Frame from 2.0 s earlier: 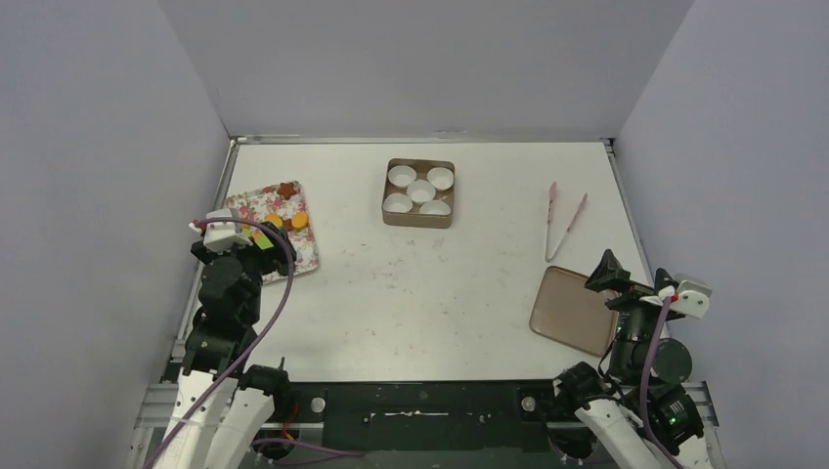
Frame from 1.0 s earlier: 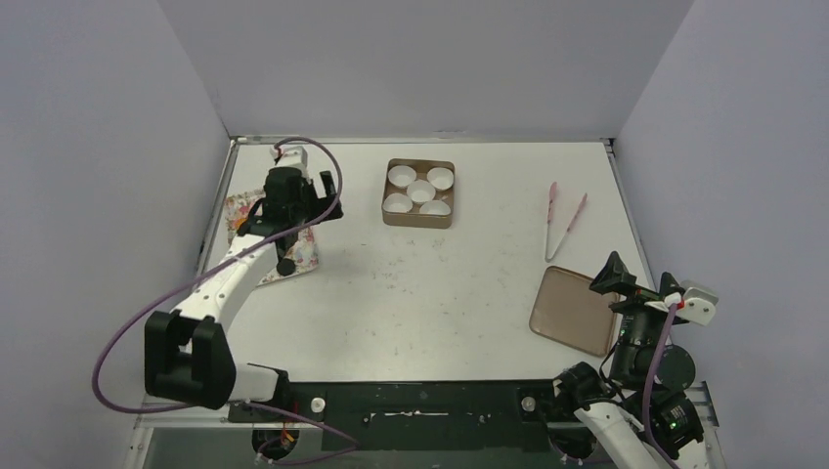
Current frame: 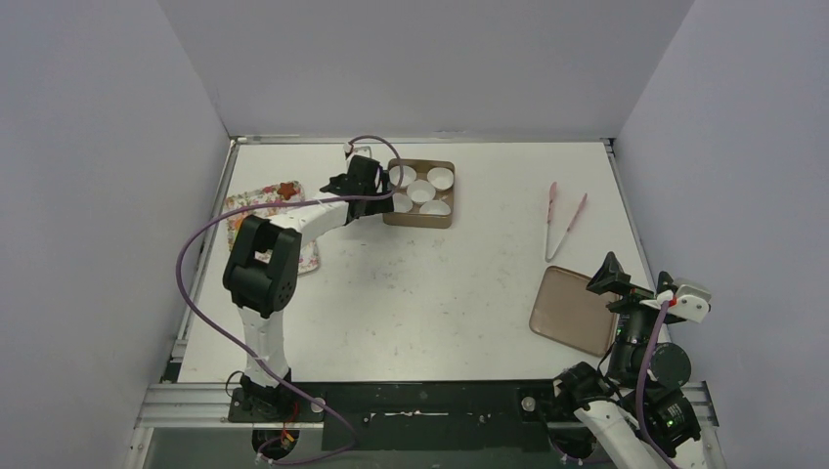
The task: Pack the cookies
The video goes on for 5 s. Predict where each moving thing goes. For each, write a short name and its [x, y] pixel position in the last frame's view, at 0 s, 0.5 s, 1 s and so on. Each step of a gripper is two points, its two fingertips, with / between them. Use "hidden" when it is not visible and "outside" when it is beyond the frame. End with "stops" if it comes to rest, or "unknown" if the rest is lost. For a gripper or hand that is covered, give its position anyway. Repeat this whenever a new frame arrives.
brown cookie tin with white paper cups: [420, 193] [409, 208] [393, 235] [389, 245] stops
pink-tipped metal tongs: [561, 223] [561, 223] [561, 223] [561, 223] [561, 223] [561, 223] [561, 223] [560, 222] [549, 217] [536, 212] [493, 206]
robot's left gripper: [354, 209]/[385, 205] [351, 235]/[383, 231] [341, 269]/[373, 263] [330, 271]/[364, 263] [277, 236]/[317, 229] [257, 240]/[298, 230] [257, 240]/[297, 230] [260, 239]/[300, 231] [261, 240]/[301, 232] [278, 233]/[317, 228] [329, 217]/[358, 213]
robot's right gripper: [612, 250]/[660, 268] [611, 250]/[659, 267] [611, 250]/[659, 266] [587, 237]/[636, 249] [542, 220]/[586, 229] [545, 215]/[582, 226] [574, 212]/[604, 229] [568, 213]/[584, 221] [570, 214]/[571, 214] [546, 203]/[546, 203] [498, 192]/[498, 192]

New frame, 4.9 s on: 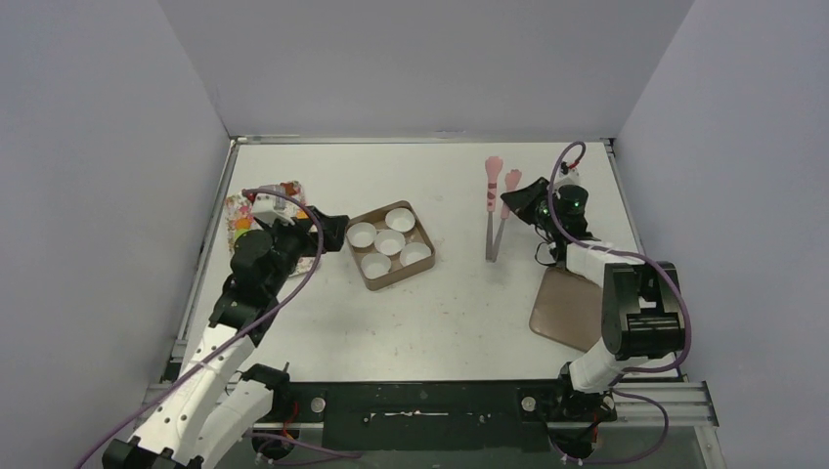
pink-tipped metal tongs: [499, 207] [478, 202] [455, 206] [441, 208] [438, 207] [434, 209] [429, 212] [410, 209] [378, 211] [339, 222] [306, 233]
robot's left gripper: [314, 219]/[346, 216] [385, 216]/[408, 216] [416, 215]/[433, 221] [433, 226]/[446, 232] [443, 230]/[449, 234] [444, 229]/[448, 232] [441, 230]/[443, 232] [423, 226]/[426, 227] [382, 229]/[391, 229] [334, 236]/[348, 234] [300, 248]/[314, 246]
robot's right gripper: [506, 196]/[506, 196] [484, 182]/[484, 183] [452, 188]/[452, 188] [438, 186]/[438, 186] [432, 186]/[432, 186] [425, 189]/[425, 189] [423, 189]/[423, 189] [430, 193]/[432, 194] [450, 200]/[461, 199] [485, 209]/[509, 206] [534, 212]/[571, 210]

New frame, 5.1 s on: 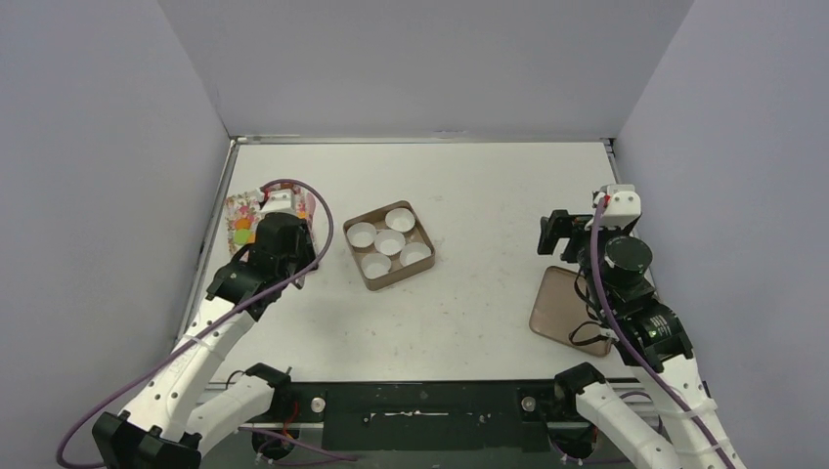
pink-tipped metal tongs: [297, 236] [277, 241] [278, 242] [279, 244] [280, 242] [279, 240] [278, 240] [282, 234] [306, 219] [349, 223] [389, 228]
robot's left gripper: [295, 253]/[309, 251] [276, 268]/[288, 263] [278, 275]/[291, 269] [277, 275]/[291, 270] [279, 275]/[292, 270] [276, 271]/[290, 266] [278, 272]/[290, 267] [278, 269]/[288, 265] [297, 243]/[306, 241] [343, 236]/[352, 236] [382, 241]/[391, 242]
robot's right gripper: [545, 217]/[587, 216] [574, 240]/[622, 247] [581, 247]/[628, 256] [588, 247]/[635, 257] stops

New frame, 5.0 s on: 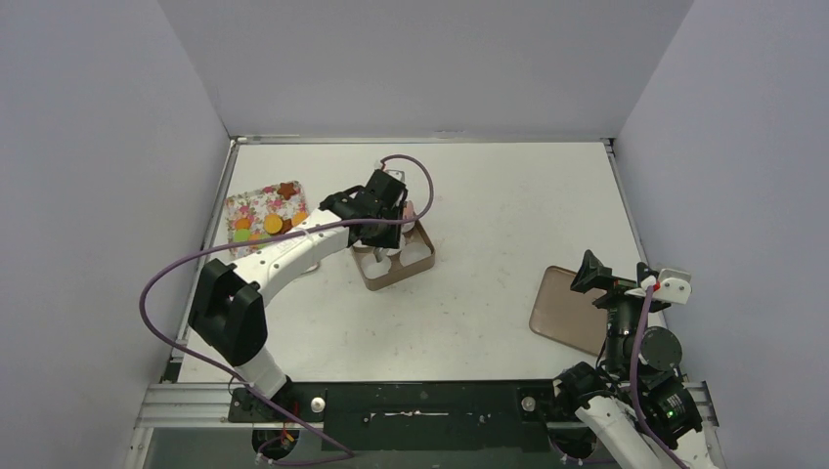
pink-tipped metal tongs: [392, 228] [394, 230] [394, 231] [395, 232] [395, 233] [395, 232] [389, 225] [331, 220] [291, 231] [279, 241] [281, 250]
robot's left gripper: [385, 242]/[394, 243] [386, 239]/[395, 240] [386, 241]/[395, 242] [387, 244]/[395, 245] [385, 246]/[395, 248] [383, 245]/[396, 247] [380, 232]/[390, 233] [325, 236]/[335, 235] [286, 257]/[295, 254] [274, 273]/[286, 269] [277, 282]/[291, 277]

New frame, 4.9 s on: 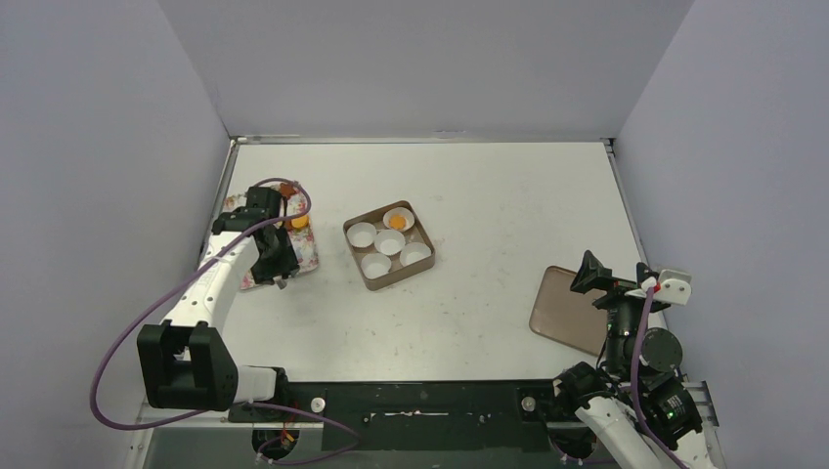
pink-tipped metal tongs: [281, 249] [282, 256] [286, 250] [300, 238] [331, 232] [356, 232] [361, 229] [361, 229] [363, 229] [363, 229] [358, 218]
robot's left gripper: [276, 281]/[290, 276] [278, 288]/[293, 283] [283, 288]/[293, 285] [294, 264]/[305, 262] [325, 251]/[335, 251] [345, 252]/[355, 253] [351, 248]/[361, 250] [350, 251]/[360, 253] [350, 252]/[361, 254] [348, 251]/[362, 254] [345, 239]/[358, 240]

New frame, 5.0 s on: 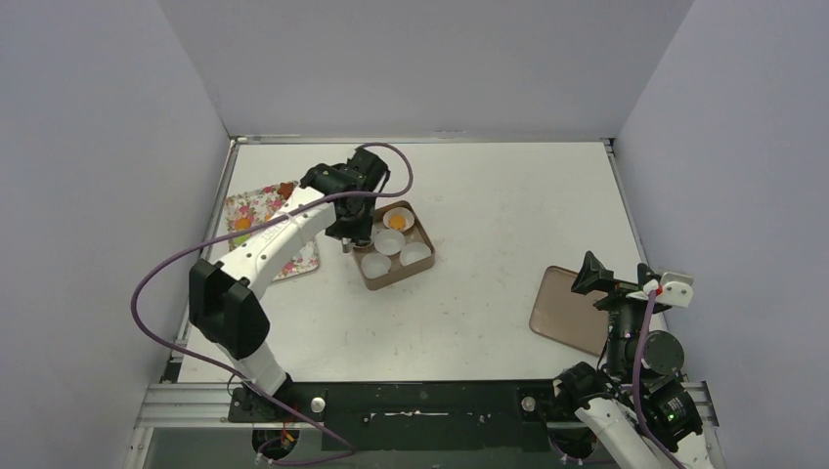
pink-tipped metal tongs: [358, 218] [299, 212] [275, 225] [276, 226] [277, 228] [278, 229] [278, 229] [280, 228] [322, 220] [361, 229] [383, 238]
robot's left gripper: [343, 238]/[357, 239] [286, 239]/[299, 237] [263, 258]/[275, 256] [264, 261]/[278, 258] [266, 260]/[281, 257] [265, 262]/[281, 259] [269, 263]/[280, 261] [274, 259]/[284, 257] [314, 237]/[324, 237] [356, 245]/[366, 247] [372, 255]/[381, 257]

